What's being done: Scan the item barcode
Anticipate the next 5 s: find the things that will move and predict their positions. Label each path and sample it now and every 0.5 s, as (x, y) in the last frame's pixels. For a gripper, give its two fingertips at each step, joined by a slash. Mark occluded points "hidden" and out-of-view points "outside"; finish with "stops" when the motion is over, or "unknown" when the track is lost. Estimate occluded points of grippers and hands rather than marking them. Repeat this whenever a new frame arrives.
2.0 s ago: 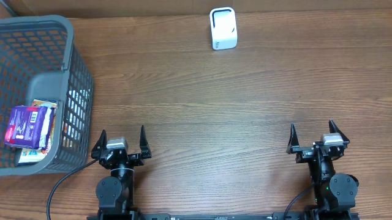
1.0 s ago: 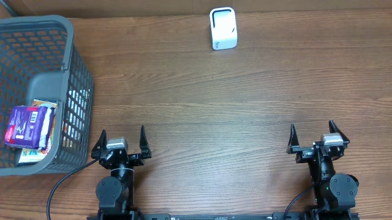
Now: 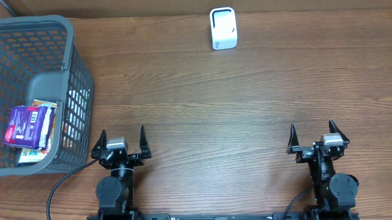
robot's left gripper: (106, 132)/(139, 127) (106, 132)/(139, 127) (125, 125)/(155, 128) (128, 118)/(160, 133) (146, 95)/(174, 116) (124, 80)/(158, 86) (47, 56)/(96, 47) outside outside/(17, 78) (3, 113)/(35, 92) (25, 118)/(57, 104)

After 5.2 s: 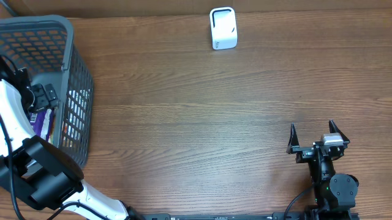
purple packet: (28, 126) (28, 126) (28, 128) (20, 85) (73, 27) (176, 44) (219, 85) (224, 98) (238, 97) stops
robot's left gripper: (24, 117)/(56, 104) (31, 125)/(54, 119) (38, 124)/(39, 124) (16, 72)/(16, 72) outside (189, 32)/(189, 32) (229, 87)/(229, 87) (208, 86)/(218, 86) (199, 77)/(217, 77) (213, 79)/(227, 81) (204, 85)/(233, 88)

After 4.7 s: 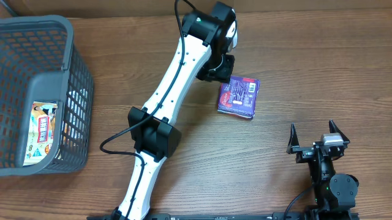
robot's left gripper: (212, 80)/(227, 82) (200, 84)/(230, 86) (121, 48)/(162, 44) outside/(7, 62) outside/(30, 90) (19, 132)/(47, 109) (35, 127)/(62, 109) (45, 129)/(68, 116) (46, 129)/(54, 126) (50, 130)/(50, 130) (30, 93)/(30, 93)

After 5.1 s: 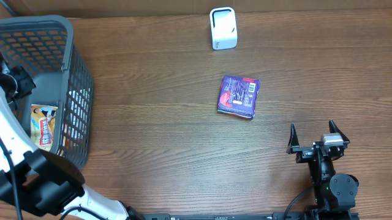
yellow snack bag: (43, 134) (43, 134) (43, 134) (41, 124) (39, 109) (50, 55) (132, 59) (181, 95) (195, 110) stops
robot's left gripper: (25, 91)/(29, 89) (37, 121)/(62, 105) (42, 126)/(65, 113) (51, 123)/(51, 123) (35, 89)/(35, 89) (33, 33)/(34, 33) (153, 41)/(153, 41) (200, 80)/(200, 80) (194, 90)/(214, 94) (194, 88)/(209, 90) (125, 35)/(162, 34)

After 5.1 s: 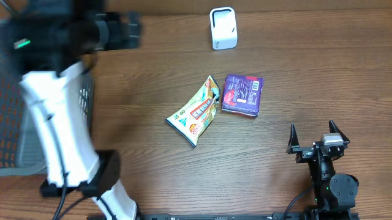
small orange packet: hidden (65, 136) (65, 136) hidden hidden hidden (38, 120) (98, 92) (159, 64) (178, 76) (187, 98)
robot's left gripper: (97, 35)/(136, 29) (9, 72)/(44, 48) (10, 121)/(34, 92) (31, 136)/(53, 115) (54, 144)/(67, 132) (61, 142)/(67, 137) (35, 117)/(35, 117) (52, 45)/(52, 45) (159, 51)/(159, 51) (174, 89)/(174, 89) (181, 101)/(188, 102)

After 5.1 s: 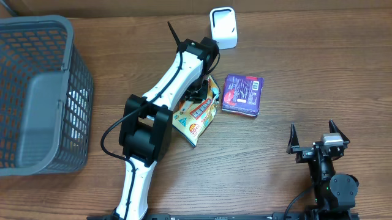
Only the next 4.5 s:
small orange packet: (189, 103) (198, 101) (199, 98) stops
white tube: (75, 114) (75, 114) (75, 114) (75, 114) (75, 114) (75, 114) (75, 114) (75, 114) (71, 116) (51, 107)
robot's left gripper: (182, 100)/(192, 102) (196, 100)/(206, 100) (190, 81)/(209, 81) (132, 32)/(165, 25) outside/(32, 29) outside/(26, 86) (49, 133)/(70, 112) (61, 139)/(80, 122) (66, 136)/(78, 126) (60, 126)/(62, 124)

